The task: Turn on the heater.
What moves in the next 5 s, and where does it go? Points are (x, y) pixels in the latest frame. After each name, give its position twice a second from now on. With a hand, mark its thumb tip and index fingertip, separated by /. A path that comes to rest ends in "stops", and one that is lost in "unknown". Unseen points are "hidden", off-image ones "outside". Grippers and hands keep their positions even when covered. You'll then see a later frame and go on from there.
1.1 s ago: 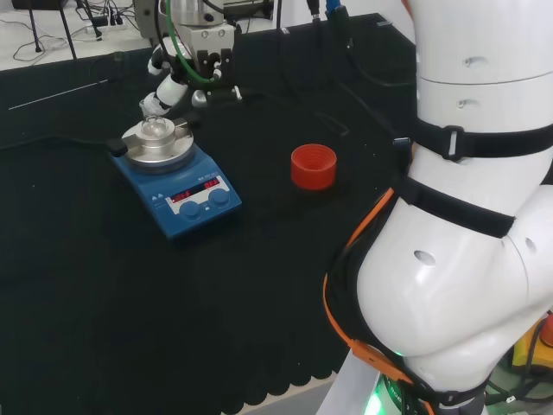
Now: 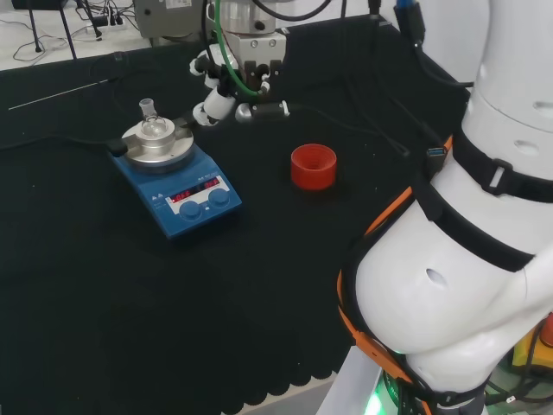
five-fingered robot hand: (202, 118)/(195, 70) (221, 136)/(213, 86) (226, 153)/(213, 108) (224, 167)/(209, 134) (220, 180)/(201, 155) (214, 192)/(191, 172) (213, 201)/(189, 185) (213, 206)/(190, 191) (213, 210)/(191, 196) (212, 214)/(191, 200) (212, 217)/(190, 202)

